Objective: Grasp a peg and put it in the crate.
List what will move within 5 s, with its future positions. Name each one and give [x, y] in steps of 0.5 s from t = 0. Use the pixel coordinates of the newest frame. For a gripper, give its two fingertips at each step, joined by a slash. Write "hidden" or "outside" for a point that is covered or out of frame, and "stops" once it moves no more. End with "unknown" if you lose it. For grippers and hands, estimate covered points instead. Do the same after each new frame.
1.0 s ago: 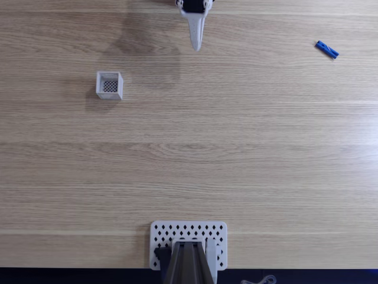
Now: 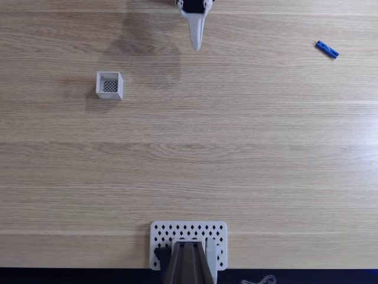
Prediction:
blue clothes peg: [327, 50] [327, 50] [327, 50] [327, 50] [327, 50] [327, 50] [327, 50] [327, 50] [327, 50] [326, 52] [316, 61]
gripper: [200, 47]/[200, 47] [203, 59]/[203, 59] [219, 79]/[219, 79] [274, 62]/[274, 62] [289, 35]/[289, 35] [322, 19]/[322, 19] [325, 36]/[334, 27] [323, 47]/[333, 38] [319, 51]/[328, 42] [317, 51]/[319, 49] [321, 57]/[323, 55]

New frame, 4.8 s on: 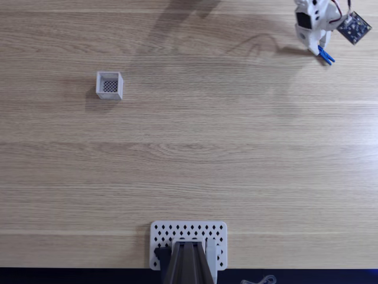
blue clothes peg: [325, 54] [302, 70] [237, 79] [168, 78] [133, 75] [109, 75] [102, 80] [109, 83] stops
gripper: [318, 51]/[319, 49] [309, 67]/[311, 65] [238, 78]/[242, 77] [170, 75]/[173, 75] [129, 72]/[131, 73] [116, 71]/[118, 73] [108, 78]/[111, 80] [103, 78]/[111, 84] [134, 81]/[134, 81] [193, 67]/[193, 67] [201, 52]/[201, 52]

